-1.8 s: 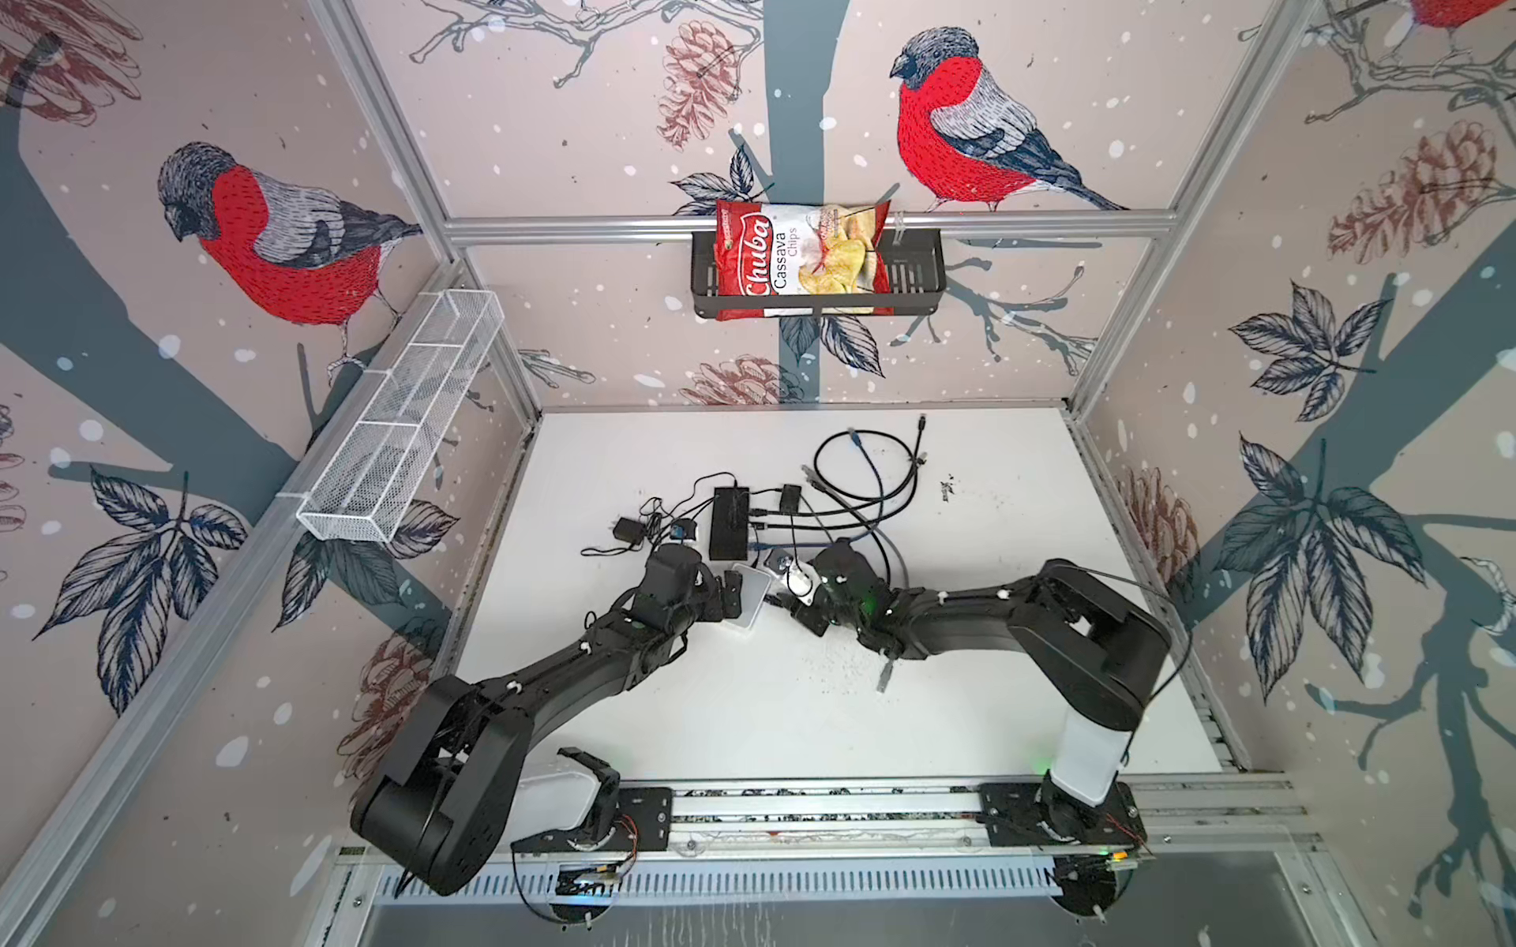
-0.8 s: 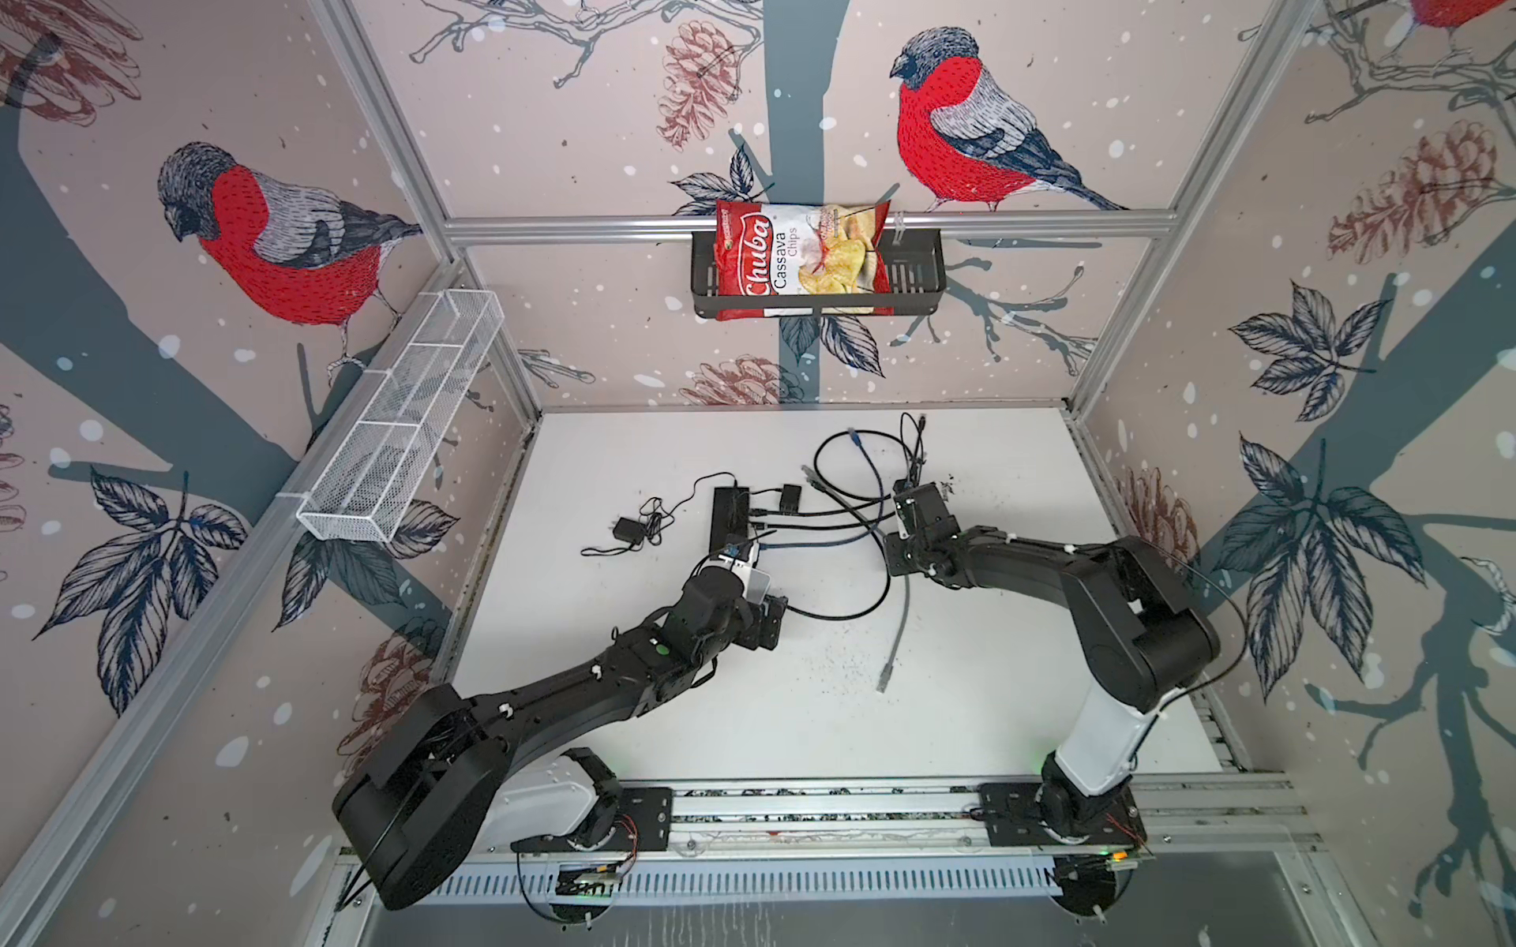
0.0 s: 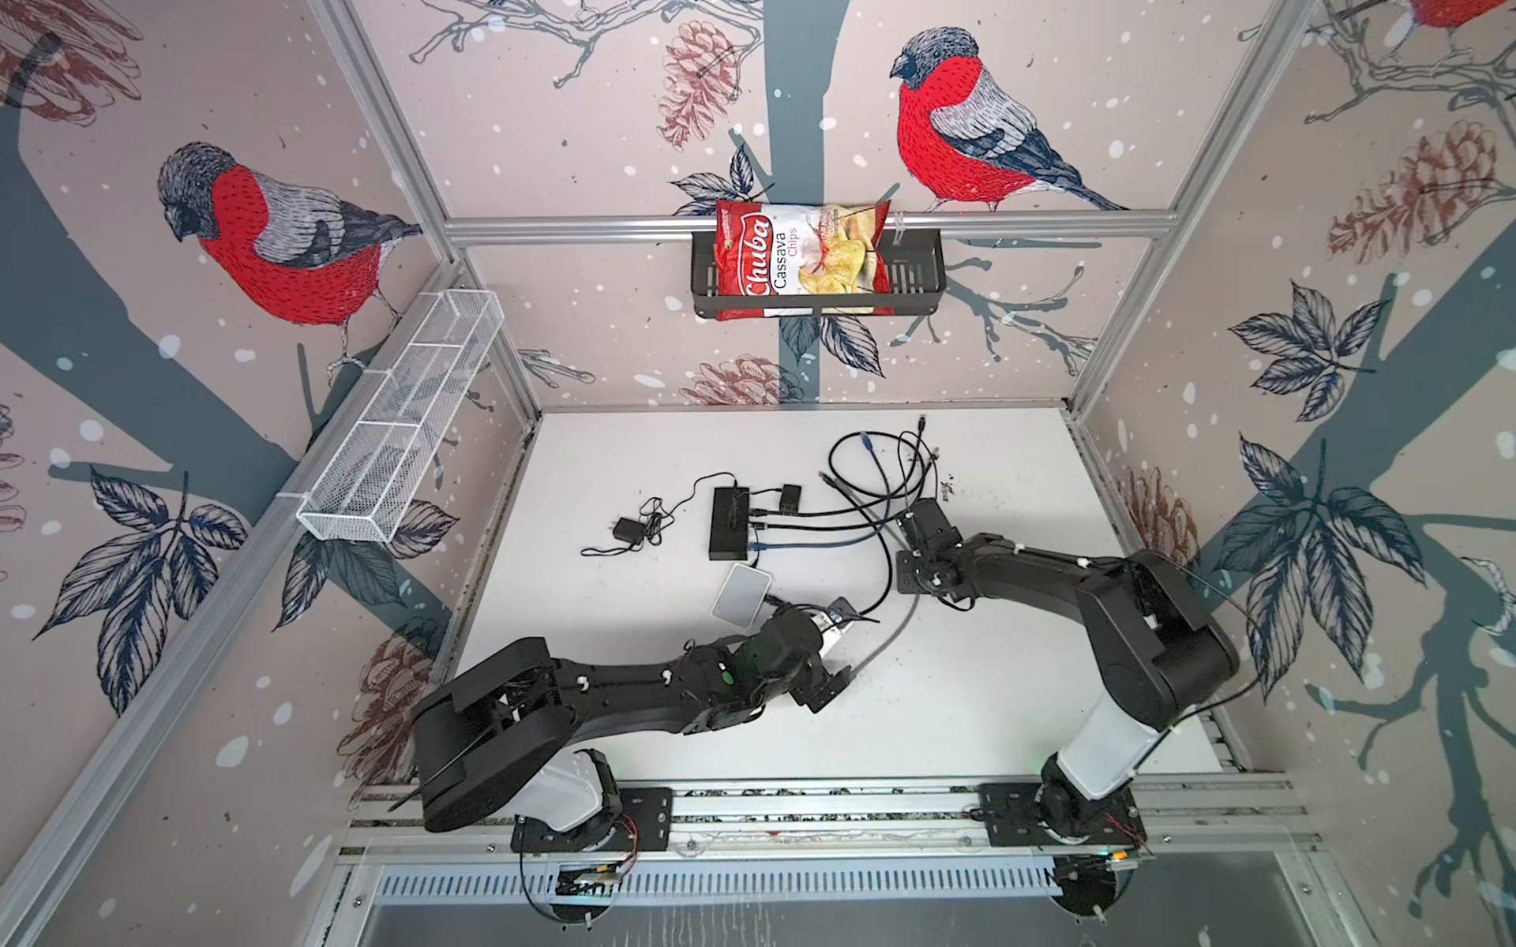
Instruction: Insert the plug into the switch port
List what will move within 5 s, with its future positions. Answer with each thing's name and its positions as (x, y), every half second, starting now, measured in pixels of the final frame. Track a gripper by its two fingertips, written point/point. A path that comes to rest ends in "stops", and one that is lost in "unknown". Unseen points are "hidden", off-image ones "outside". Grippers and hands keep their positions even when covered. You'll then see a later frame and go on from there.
grey ethernet cable with plug: (905, 592) (910, 594) (910, 594) (910, 594) (897, 592) (881, 586) stops
robot's left gripper: (809, 618)/(846, 666) (816, 655)/(842, 707) (828, 672)/(844, 705) (840, 685)/(843, 692) (816, 682)/(819, 689) (796, 665)/(800, 672) (795, 663)/(800, 670) (794, 664)/(799, 671) (795, 663)/(799, 670) (782, 642)/(812, 682) (770, 643)/(799, 681)
robot's right gripper: (917, 574)/(920, 574) (925, 581)/(928, 582) (926, 581)/(928, 581) (920, 574)/(930, 575) (886, 530)/(896, 524) (852, 607)/(851, 590) (830, 662)/(824, 647) (817, 663)/(812, 650) (823, 654)/(819, 640) (826, 645)/(825, 641) (838, 653)/(837, 649)

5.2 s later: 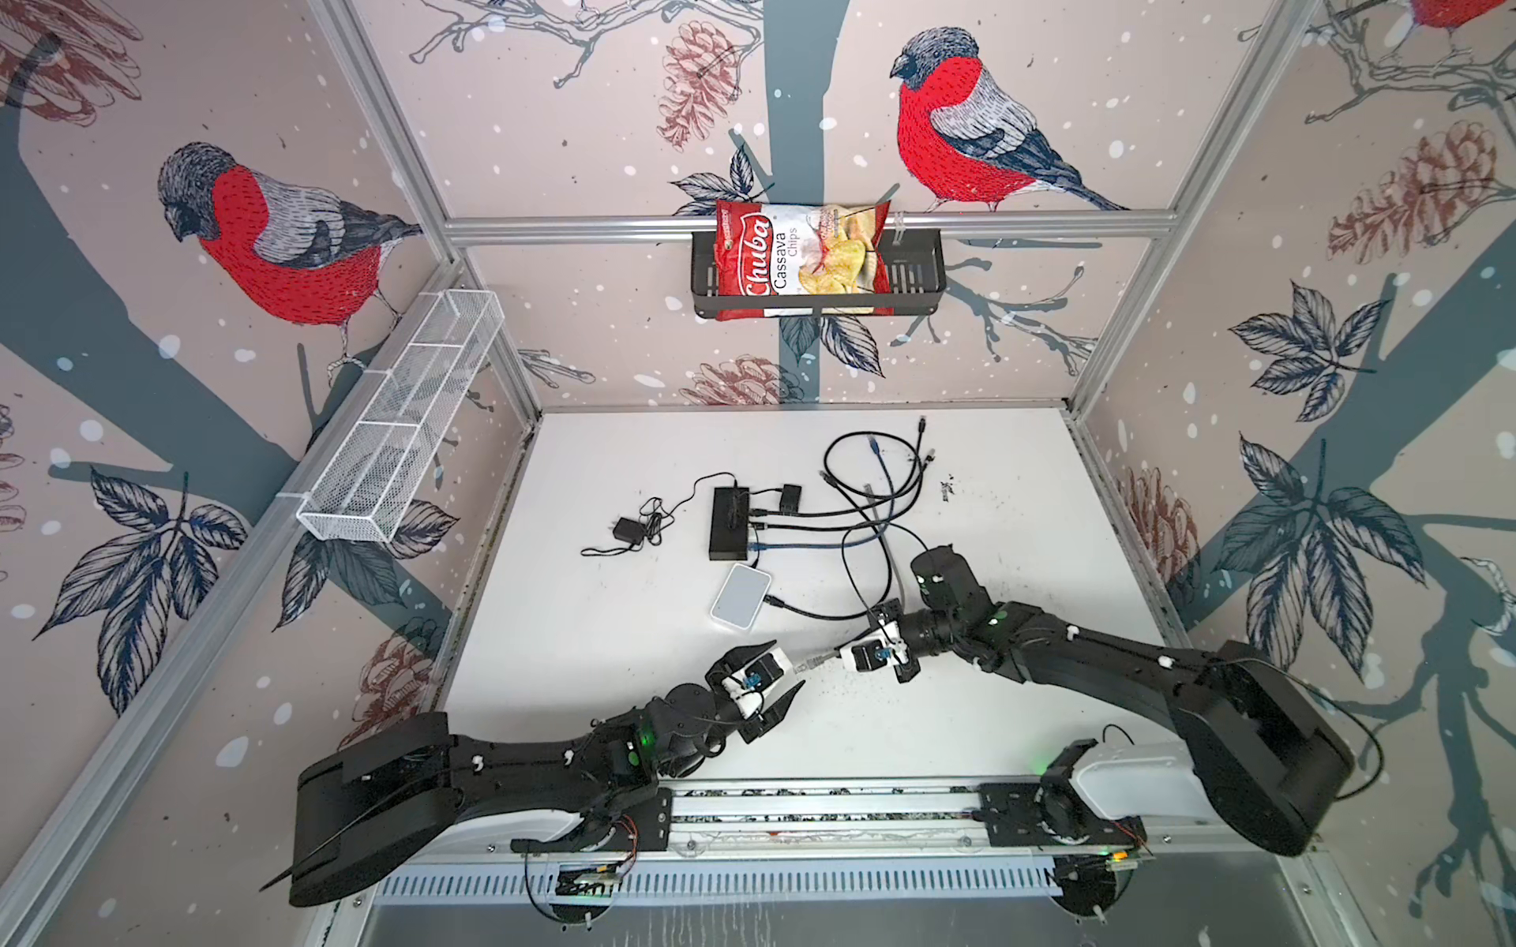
robot's left gripper: (774, 642)/(801, 678) (788, 652)/(801, 673) (799, 661)/(803, 668) (803, 657)/(806, 663) (802, 664)/(805, 670) (801, 663)/(804, 670) (801, 663)/(804, 670) (785, 639)/(805, 673) (706, 566)/(762, 589) (696, 583)/(745, 587) (695, 591)/(743, 591)
robot's right gripper: (839, 654)/(838, 650) (839, 652)/(838, 647) (838, 648)/(837, 643) (830, 649)/(826, 631) (824, 660)/(819, 643) (822, 667)/(818, 651) (820, 668)/(817, 655) (816, 661)/(814, 653) (792, 635)/(793, 629) stops

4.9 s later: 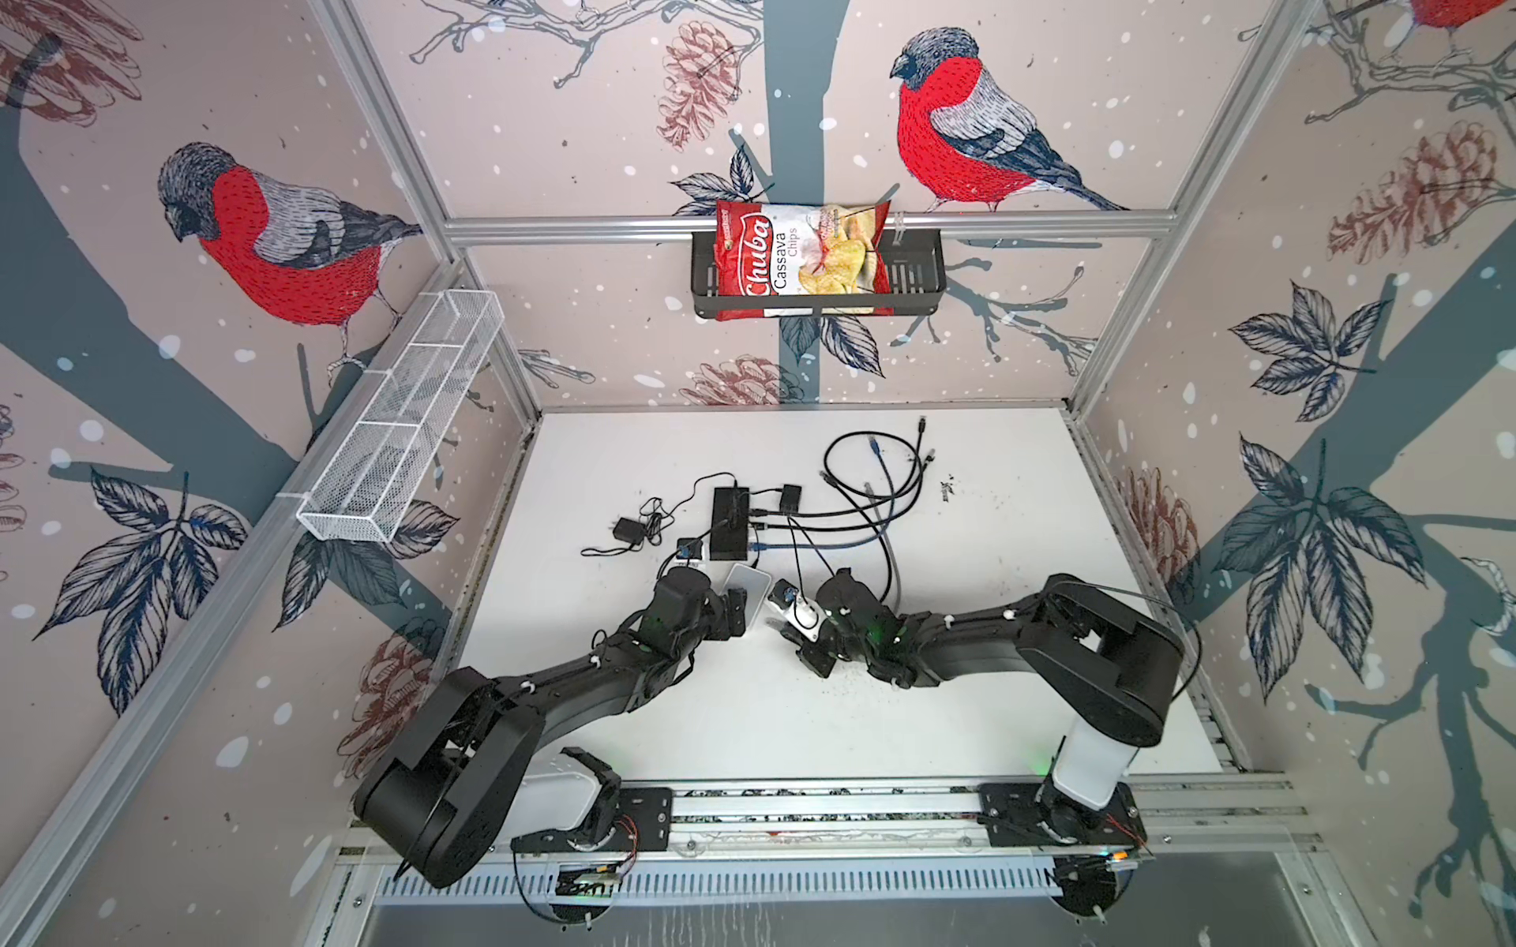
robot's left gripper: (695, 593)/(742, 593) (712, 593)/(750, 595) (720, 597)/(751, 598) (719, 599)/(747, 600) (719, 601)/(746, 601) (723, 606)/(750, 607) (719, 604)/(747, 606) (736, 605)/(773, 611) (726, 597)/(775, 603) (645, 546)/(704, 540) (584, 568)/(644, 558)
robot's right gripper: (783, 634)/(787, 628) (775, 631)/(778, 625) (771, 635)/(774, 629) (766, 634)/(770, 629) (764, 637)/(768, 632) (764, 638)/(768, 632) (756, 635)/(760, 630) (779, 647)/(784, 639) (772, 654)/(803, 604) (853, 534)/(904, 510) (967, 524)/(1027, 527)

